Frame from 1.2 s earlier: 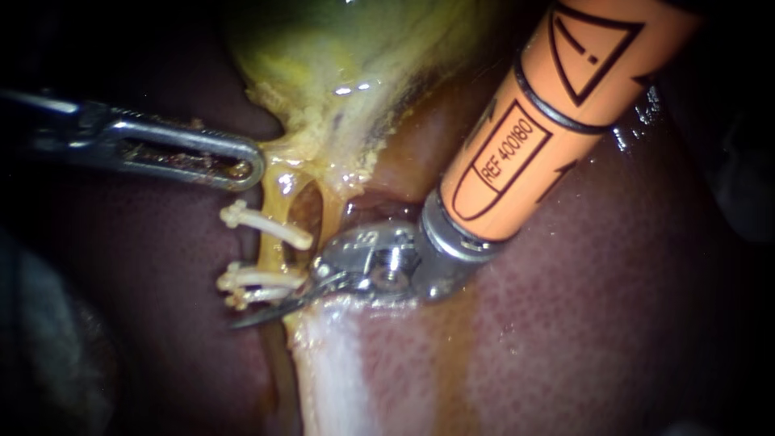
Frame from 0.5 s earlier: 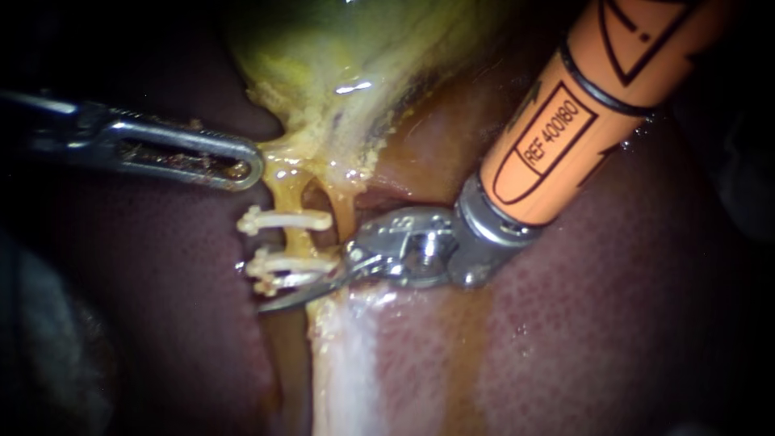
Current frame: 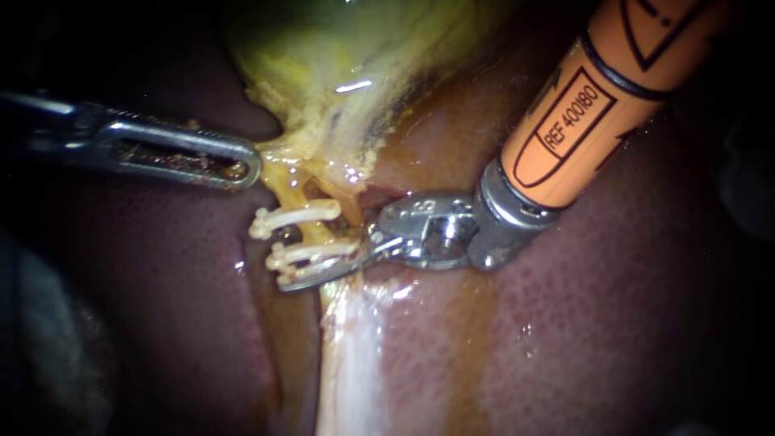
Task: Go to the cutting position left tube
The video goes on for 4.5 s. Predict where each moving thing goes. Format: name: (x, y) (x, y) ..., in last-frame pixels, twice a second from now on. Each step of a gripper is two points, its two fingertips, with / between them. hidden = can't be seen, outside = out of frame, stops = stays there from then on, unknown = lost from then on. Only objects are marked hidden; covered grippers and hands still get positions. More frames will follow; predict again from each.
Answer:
yellowish duct with white clips: (314, 236) (311, 241) (311, 247) (311, 247) (307, 248) (305, 248) (304, 248) (301, 248) stops
right gripper: (279, 288)/(277, 231) (278, 303)/(274, 242) (296, 330)/(282, 260) (310, 327)/(290, 257) (297, 304)/(298, 241) (286, 288)/(300, 230) (281, 277)/(296, 223) (254, 281)/(269, 228) (226, 282)/(241, 230) (226, 291)/(229, 237)

